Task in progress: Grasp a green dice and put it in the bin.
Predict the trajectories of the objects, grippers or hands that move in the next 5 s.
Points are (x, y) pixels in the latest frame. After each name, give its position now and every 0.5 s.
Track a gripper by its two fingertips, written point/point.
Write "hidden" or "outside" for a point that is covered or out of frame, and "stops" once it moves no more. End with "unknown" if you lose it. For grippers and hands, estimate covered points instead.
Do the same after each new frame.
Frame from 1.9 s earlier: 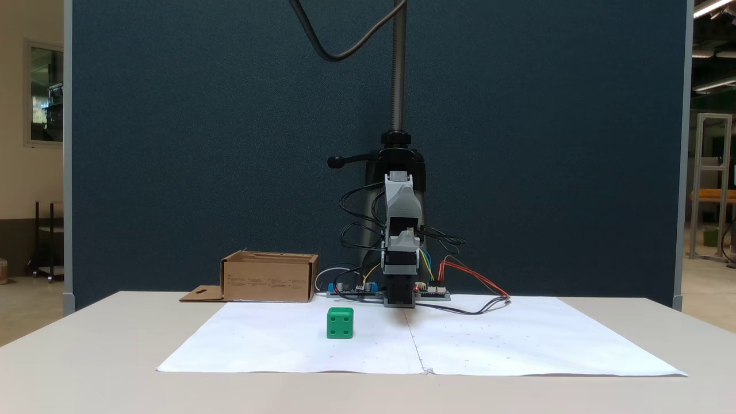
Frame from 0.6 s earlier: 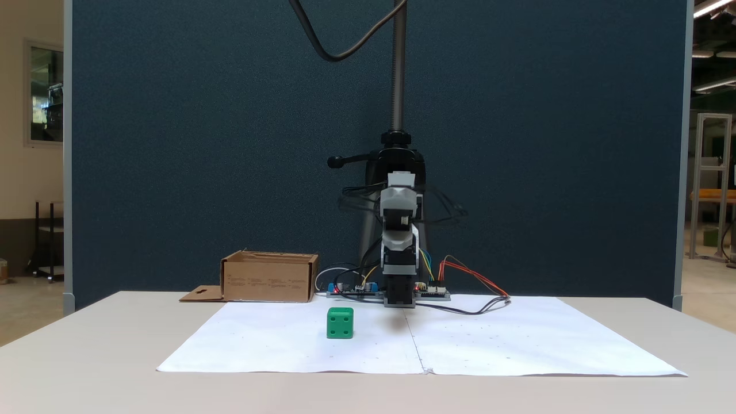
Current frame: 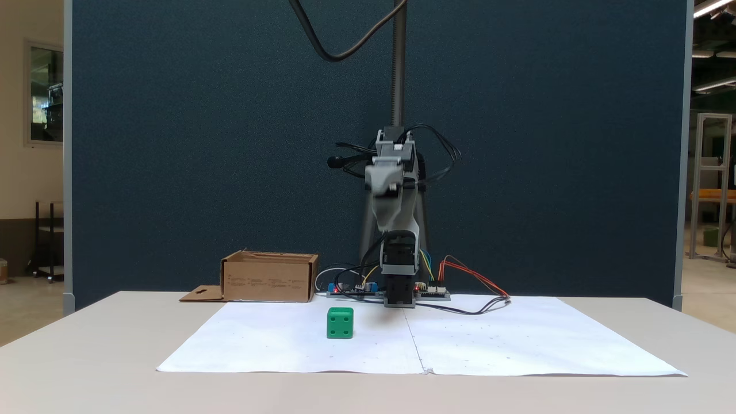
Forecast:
green dice: (340, 323) (340, 323) (340, 323) (340, 323) (340, 323) (340, 323) (340, 323) (340, 323) (340, 323) (338, 306) (333, 278)
grey robot gripper: (378, 191)/(383, 225) (368, 227)/(377, 239) (358, 240)/(364, 246) (345, 246)/(352, 251) (340, 261)/(347, 261) (338, 278)/(344, 274) (335, 293)/(342, 286) (334, 307)/(342, 301) (335, 324)/(342, 317) (333, 313)/(340, 307) (328, 285)/(336, 279)

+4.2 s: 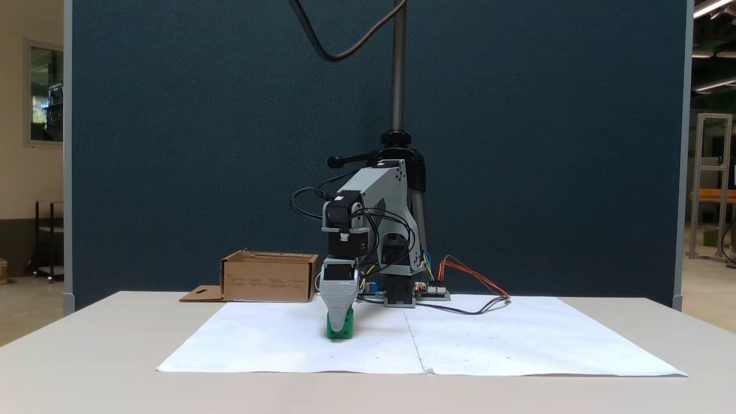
green dice: (340, 323) (336, 295) (332, 267) (300, 235) (272, 219) (272, 235) hidden hidden hidden hidden hidden
grey robot gripper: (336, 330)/(342, 323) (331, 302)/(338, 296) (326, 273)/(335, 269) (288, 240)/(309, 242) (256, 221)/(284, 228) (256, 236)/(285, 240) (249, 239)/(280, 247) (238, 189)/(266, 215) (279, 163)/(306, 204) (384, 191)/(390, 231) (407, 279)/(406, 279)

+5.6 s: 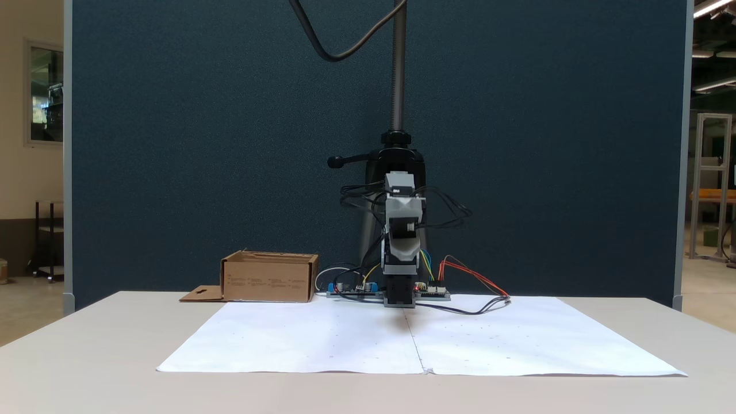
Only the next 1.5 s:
grey robot gripper: (404, 208)/(405, 259) (403, 201)/(404, 250) (403, 194)/(403, 240) (403, 186)/(403, 231)

